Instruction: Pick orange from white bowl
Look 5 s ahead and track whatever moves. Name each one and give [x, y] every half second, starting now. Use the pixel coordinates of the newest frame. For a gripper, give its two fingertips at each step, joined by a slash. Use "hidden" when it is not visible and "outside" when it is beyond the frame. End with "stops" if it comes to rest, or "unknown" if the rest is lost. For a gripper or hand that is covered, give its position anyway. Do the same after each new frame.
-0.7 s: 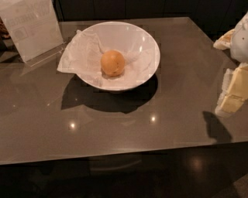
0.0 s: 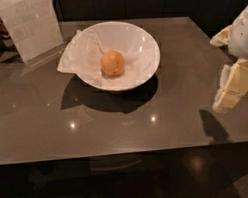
robot gripper: [211, 43]/[218, 109] [181, 34]/[195, 93] [161, 29]/[177, 84] [146, 27]/[164, 77] [136, 25]/[155, 70] [132, 26]/[149, 67] [129, 28]/[144, 68] [123, 32]/[137, 70] [115, 38]/[131, 72] [112, 41]/[125, 73] [108, 45]/[122, 76]

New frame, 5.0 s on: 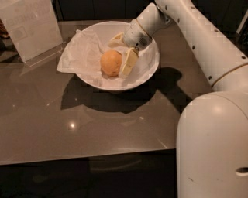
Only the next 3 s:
orange: [112, 63] [111, 63] [110, 63] [108, 64] [107, 65] [109, 57] [112, 49]
robot gripper: [108, 45]/[122, 76] [105, 50]/[117, 79] [104, 53]/[115, 79] [104, 54]/[112, 79] [104, 55]/[110, 79] [106, 46]/[113, 72] [107, 37]/[116, 66]

